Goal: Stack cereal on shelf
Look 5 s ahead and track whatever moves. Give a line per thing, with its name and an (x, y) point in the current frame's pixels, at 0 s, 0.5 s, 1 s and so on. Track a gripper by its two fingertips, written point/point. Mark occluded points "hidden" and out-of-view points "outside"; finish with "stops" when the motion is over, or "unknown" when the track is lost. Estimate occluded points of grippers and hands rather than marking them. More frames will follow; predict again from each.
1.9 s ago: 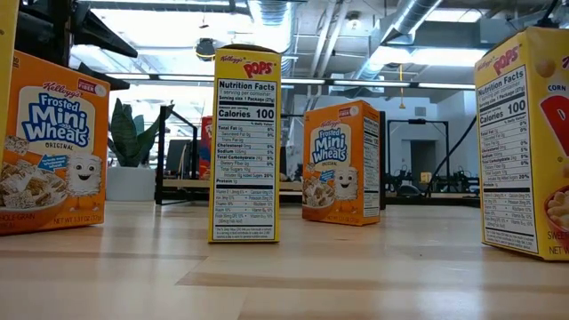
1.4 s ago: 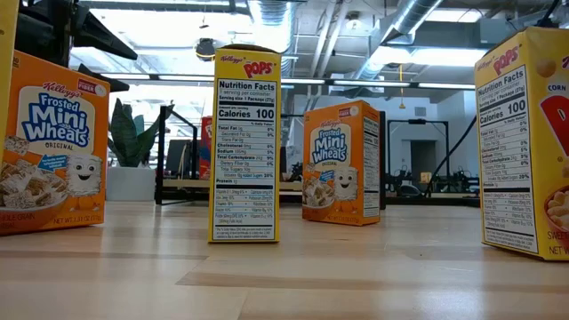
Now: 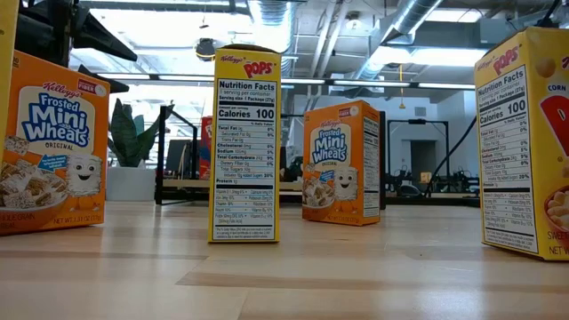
red Froot Loops cereal box: hidden hidden (361, 21) (317, 34) (274, 62) (274, 105) (286, 131) (287, 141) (286, 145) (284, 150) (284, 154)
yellow Corn Pops cereal box: (539, 144) (539, 144) (537, 143) (545, 142) (553, 140) (551, 140) (547, 140) stops
robot's right gripper: outside outside outside (304, 18)/(301, 22) (274, 41)/(277, 41) (279, 97)/(281, 97) (299, 109)/(300, 111) (296, 120)/(296, 123) (292, 122)/(293, 124) (288, 126)/(289, 129) (286, 125)/(287, 128)

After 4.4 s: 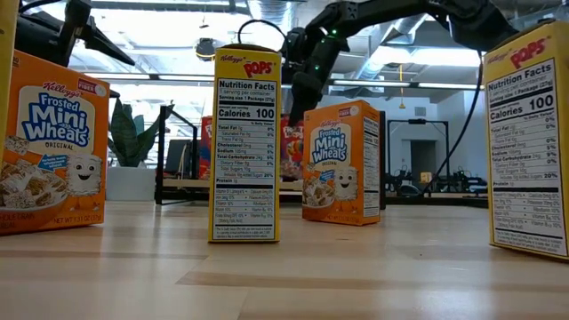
red Froot Loops cereal box: (284, 149) (284, 154) (284, 154) (284, 154) (284, 154) (284, 154) (284, 154) (281, 154) (276, 154) stops
robot's right gripper: (289, 127)/(290, 129) (287, 126)/(288, 129) (291, 85)/(293, 89) (317, 94)/(317, 94) (308, 131)/(308, 131) (297, 123)/(298, 123) (306, 126)/(307, 126) (304, 142)/(305, 142) (292, 132)/(293, 133) (298, 149)/(298, 149) (287, 157)/(287, 157)

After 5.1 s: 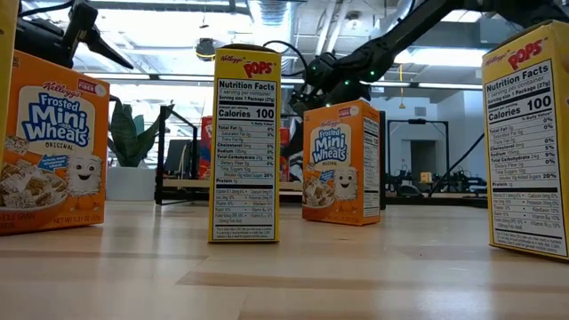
robot's right gripper: (285, 155)/(285, 155) (279, 154)/(279, 155) (275, 152)/(276, 152) (274, 148)/(274, 148) (274, 147)/(275, 147) (273, 155)/(273, 156) (270, 159)/(271, 159) (269, 156)/(270, 157) (273, 128)/(274, 128) (294, 148)/(294, 148) (293, 152)/(293, 152)

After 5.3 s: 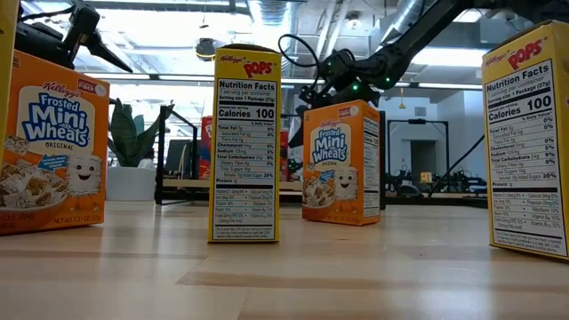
robot's right gripper: (289, 146)/(289, 146) (279, 132)/(280, 132) (282, 138)/(282, 138) (277, 129)/(277, 129) (283, 143)/(283, 143) (277, 137)/(277, 137) (284, 137)/(284, 137) (277, 150)/(277, 150) (259, 148)/(260, 148) (261, 140)/(262, 141) (255, 137)/(255, 137)

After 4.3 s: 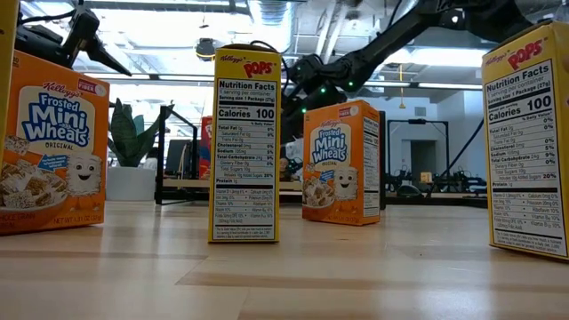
robot's left gripper: (119, 100)/(132, 71) (118, 100)/(131, 71) (118, 100)/(131, 71) (118, 100)/(131, 71) (120, 101)/(133, 71) (123, 102)/(136, 73) (126, 111)/(137, 81) (123, 120)/(132, 91) (121, 123)/(130, 95) (120, 127)/(128, 99) (119, 127)/(129, 99)
robot's right gripper: (262, 148)/(262, 148) (258, 141)/(258, 141) (255, 136)/(255, 136) (253, 133)/(254, 133) (267, 99)/(269, 99) (326, 35)/(329, 48) (341, 56)/(346, 72) (335, 86)/(347, 105) (329, 114)/(343, 126) (333, 117)/(348, 127) (339, 108)/(354, 118)

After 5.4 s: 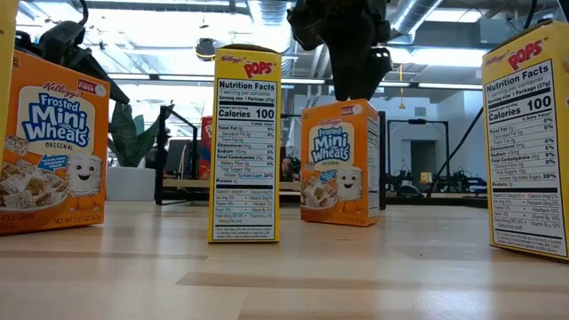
orange Mini Wheats cereal box: (340, 164) (340, 164) (340, 164) (340, 164) (340, 164) (343, 162) (317, 133) (293, 100) (300, 111) (293, 126) (289, 134)
robot's right gripper: (345, 102)/(360, 116) (349, 81)/(361, 106) (337, 93)/(352, 113) (333, 111)/(350, 128) (333, 115)/(348, 128) (336, 118)/(346, 127) (315, 93)/(321, 102) (297, 76)/(300, 80) (300, 85)/(302, 85) (297, 107)/(296, 107) (290, 126)/(289, 126)

